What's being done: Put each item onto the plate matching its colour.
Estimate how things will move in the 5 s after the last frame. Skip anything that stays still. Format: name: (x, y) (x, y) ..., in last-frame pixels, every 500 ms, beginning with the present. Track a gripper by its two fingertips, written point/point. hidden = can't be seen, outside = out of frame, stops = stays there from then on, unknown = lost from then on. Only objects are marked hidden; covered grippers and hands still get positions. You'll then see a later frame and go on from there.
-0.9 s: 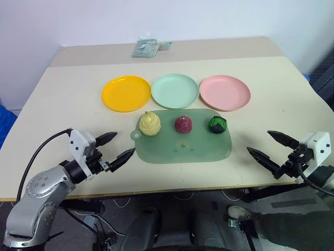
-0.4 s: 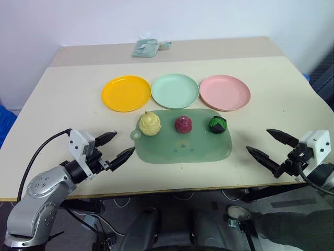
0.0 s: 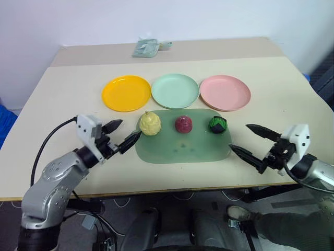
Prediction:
pale yellow pear: (150, 123) (152, 123) (154, 117) (123, 81) (119, 91) (118, 92) (118, 92) (117, 92) (114, 92) (113, 93) (111, 93)
round red fruit: (183, 124) (186, 124) (186, 124) (187, 124) (184, 124) (182, 124) (178, 123) (171, 123) (168, 124) (169, 124) (216, 73)
left gripper: (123, 120)/(142, 131) (141, 111)/(160, 118) (148, 111)/(164, 116) (117, 81)/(131, 80) (122, 72)/(141, 72) (114, 132)/(126, 150) (110, 151)/(118, 177) (111, 151)/(119, 178) (112, 152)/(122, 179) (113, 154)/(124, 180) (119, 144)/(132, 169)
right gripper: (229, 144)/(245, 124) (218, 147)/(232, 125) (218, 144)/(234, 123) (210, 133)/(227, 113) (204, 132)/(220, 112) (186, 129)/(199, 110) (177, 133)/(188, 116) (169, 131)/(180, 114) (161, 131)/(173, 115) (159, 127)/(172, 116) (205, 72)/(221, 66)

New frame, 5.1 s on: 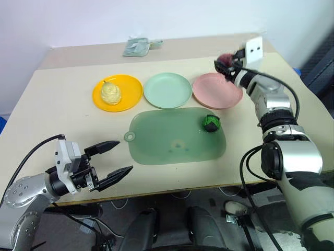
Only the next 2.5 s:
round red fruit: (225, 62) (228, 86) (234, 87) stops
dark mangosteen with green leaves: (211, 123) (210, 123) (212, 123) (211, 126) (202, 110) (184, 82)
left gripper: (120, 142)/(133, 166) (120, 140)/(135, 164) (129, 138)/(141, 162) (130, 139)/(141, 162) (125, 137)/(140, 158) (111, 110)/(135, 117)
right gripper: (214, 61)/(231, 56) (210, 75)/(224, 68) (207, 109)/(220, 99) (200, 129)/(210, 117) (191, 112)/(202, 101) (174, 82)/(184, 73)

